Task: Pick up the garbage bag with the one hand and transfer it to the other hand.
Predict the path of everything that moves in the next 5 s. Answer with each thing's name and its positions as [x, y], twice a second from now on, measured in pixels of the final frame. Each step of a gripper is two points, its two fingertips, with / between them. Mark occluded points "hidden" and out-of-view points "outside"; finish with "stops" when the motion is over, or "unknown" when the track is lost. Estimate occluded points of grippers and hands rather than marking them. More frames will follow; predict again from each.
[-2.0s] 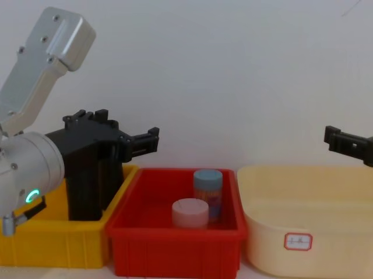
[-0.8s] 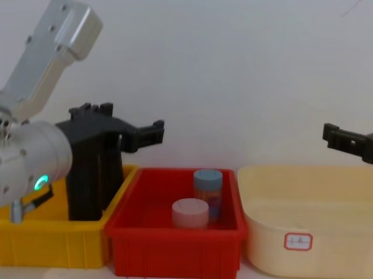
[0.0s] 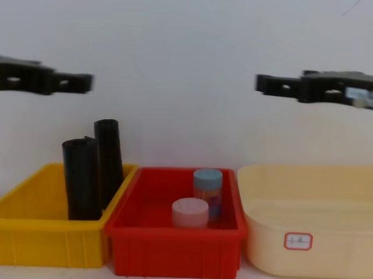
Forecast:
robot's left gripper: [41, 64]/[91, 80] outside/[30, 120] [18, 123]/[59, 135] [48, 135]/[87, 146] [75, 139]/[113, 148] [81, 142]/[120, 152] [78, 146]/[117, 155] [78, 149]/[117, 159] [79, 149]/[118, 160] [85, 151]/[113, 158] [89, 152]/[108, 157]
robot's right gripper: [256, 80]/[300, 74] [202, 70]/[246, 66] [183, 67]/[227, 64] [172, 81]/[215, 78] [168, 121]/[209, 117] [159, 163]/[199, 159] [158, 181]/[197, 177] [159, 197]/[198, 192] [161, 210]/[199, 204] [167, 212]/[194, 207] [168, 213]/[194, 208]

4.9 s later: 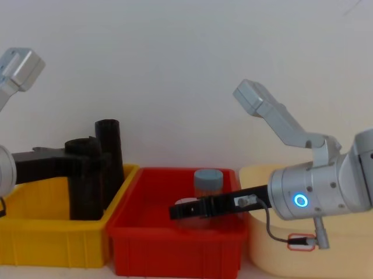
black garbage bag roll: [85, 181] [84, 153] [121, 130] [182, 111] [243, 92] [275, 94] [292, 110] [314, 122] [336, 121] [343, 120] [341, 120]
pink-lidded toothpick jar: [192, 224] [191, 202] [225, 177] [282, 149] [339, 121] hidden hidden hidden hidden hidden hidden
robot's left gripper: [89, 152]/[108, 157] [88, 127]/[108, 133] [95, 47]/[116, 52] [155, 18]/[176, 19] [243, 32]/[264, 33] [281, 51]/[303, 51] [288, 69]/[309, 69] [318, 81]/[340, 81] [344, 77]/[367, 78] [352, 78]/outside [350, 80]/outside
robot's right gripper: [168, 213]/[194, 208] [166, 197]/[193, 192] [177, 127]/[204, 124] [232, 74]/[260, 70] [309, 72]/[340, 67] [365, 115]/outside outside [368, 128]/outside [343, 125]/outside [322, 128]/[356, 127] [321, 128]/[355, 128]

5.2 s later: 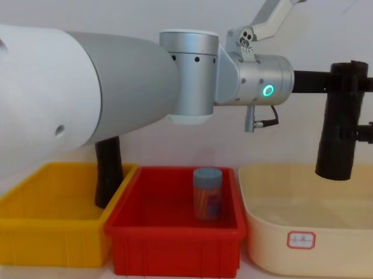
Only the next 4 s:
black garbage bag roll: [341, 121] [342, 118] [345, 118] [347, 124] [347, 136] [329, 163] [307, 193] [294, 212] [294, 212]
robot's left gripper: [350, 79]/outside [350, 76]/outside [349, 79]/outside [348, 80]/[372, 82] [347, 80]/outside [337, 80]/outside stops
robot's right gripper: [320, 131]/[354, 131] [316, 133]/[351, 135] [320, 126]/[354, 128] [326, 124]/[350, 126] [327, 123]/[351, 125] [331, 123]/[355, 125] [350, 120]/outside [361, 118]/outside [361, 117]/outside

